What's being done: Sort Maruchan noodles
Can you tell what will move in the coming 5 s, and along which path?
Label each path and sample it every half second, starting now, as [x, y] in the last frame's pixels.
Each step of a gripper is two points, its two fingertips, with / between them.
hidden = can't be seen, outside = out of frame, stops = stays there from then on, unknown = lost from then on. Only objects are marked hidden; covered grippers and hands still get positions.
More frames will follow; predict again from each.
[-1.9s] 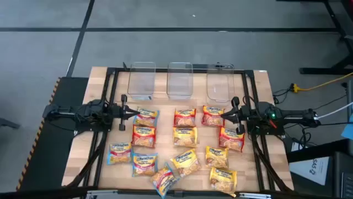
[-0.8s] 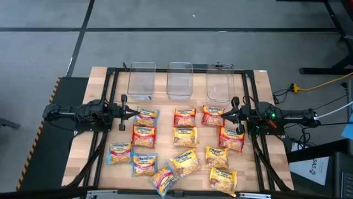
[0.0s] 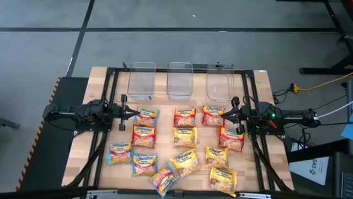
robot's left gripper: [140, 113]/[140, 113] [140, 109]/[140, 109] [140, 112]/[140, 112] [130, 103]/[130, 103] [143, 99]/[143, 99] [162, 101]/[162, 101] [162, 104]/[162, 104] [161, 96]/[161, 96] [160, 94]/[160, 94] [162, 88]/[162, 88] [160, 85]/[160, 85]
robot's right gripper: [221, 116]/[221, 115] [221, 117]/[221, 116] [221, 117]/[221, 116] [230, 108]/[230, 107] [226, 97]/[226, 96] [217, 98]/[218, 97] [216, 98]/[217, 97] [216, 98]/[217, 97] [218, 97]/[219, 96] [218, 86]/[219, 85] [211, 102]/[212, 101]

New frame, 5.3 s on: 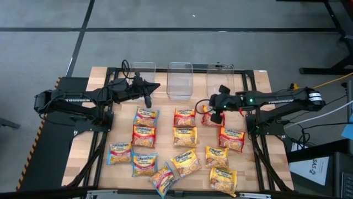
red Maruchan noodle packet: [213, 116] [213, 116] [213, 116] [214, 117] [216, 118] [216, 117] [215, 116] [213, 115] [210, 111] [210, 95] [221, 72]
robot's right gripper: [209, 105]/[209, 104] [210, 106]/[211, 104] [209, 114]/[212, 107] [211, 120]/[213, 113] [212, 120]/[214, 114] [212, 121]/[214, 117] [211, 117]/[211, 117] [209, 115]/[209, 115] [205, 113]/[205, 113] [208, 95]/[208, 95] [223, 71]/[223, 71]

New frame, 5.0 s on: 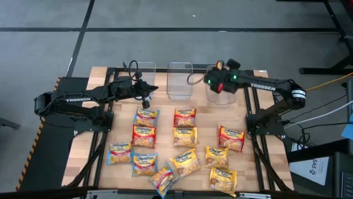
robot's left gripper: [158, 88]/[158, 88] [158, 88]/[158, 88] [158, 87]/[158, 87] [158, 87]/[158, 87] [158, 87]/[158, 87] [158, 87]/[158, 87] [158, 87]/[158, 87] [159, 110]/[159, 110] [158, 119]/[158, 119] stops
robot's right gripper: [223, 71]/[223, 71] [222, 63]/[222, 63] [219, 66]/[219, 66] [217, 67]/[219, 63] [219, 71]/[222, 66] [224, 63]/[227, 59] [209, 103]/[211, 98] [216, 128]/[217, 122] [230, 132]/[233, 127] [230, 134]/[233, 128] [228, 131]/[230, 128]

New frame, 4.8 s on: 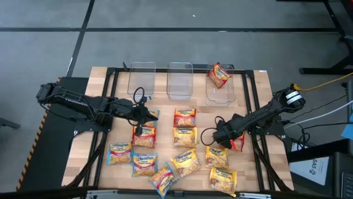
red Maruchan noodle packet: [232, 139] [230, 137] [226, 129] [220, 125] [215, 122] [214, 121] [213, 121] [213, 127] [212, 134] stops
robot's right gripper: [230, 135]/[232, 129] [229, 128]/[229, 128] [228, 124]/[228, 124] [223, 111]/[223, 111] [215, 122]/[216, 119] [218, 123]/[222, 117] [215, 117]/[219, 113] [213, 123]/[217, 119] [210, 136]/[213, 132] [216, 129]/[220, 124] [219, 129]/[223, 125]

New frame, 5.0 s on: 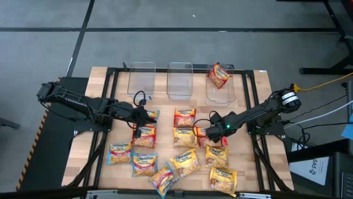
red Maruchan noodle packet: [212, 136] [212, 137] [209, 137] [209, 137] [212, 135] [214, 133] [217, 125] hidden [223, 118] stops
robot's right gripper: [219, 129]/[223, 125] [218, 130]/[222, 126] [215, 132]/[219, 129] [218, 130]/[218, 130] [221, 127]/[221, 127] [220, 122]/[220, 122] [221, 115]/[221, 115] [222, 117]/[223, 117] [224, 122]/[229, 117] [220, 121]/[225, 116] [218, 122]/[222, 119]

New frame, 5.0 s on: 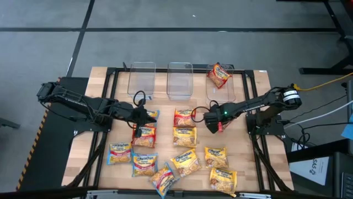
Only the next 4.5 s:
red Maruchan noodle packet: [222, 119] [221, 119] [220, 118] [219, 112] [219, 92] [220, 77] [221, 77] [222, 78] [221, 81] [221, 83]
robot's right gripper: [218, 122]/[222, 119] [219, 121]/[219, 121] [217, 119]/[217, 119] [215, 115]/[215, 115] [215, 86]/[216, 86] [219, 73]/[219, 73] [217, 74]/[218, 74] [216, 76]/[220, 75] [210, 82]/[217, 79] [196, 84]/[201, 81]

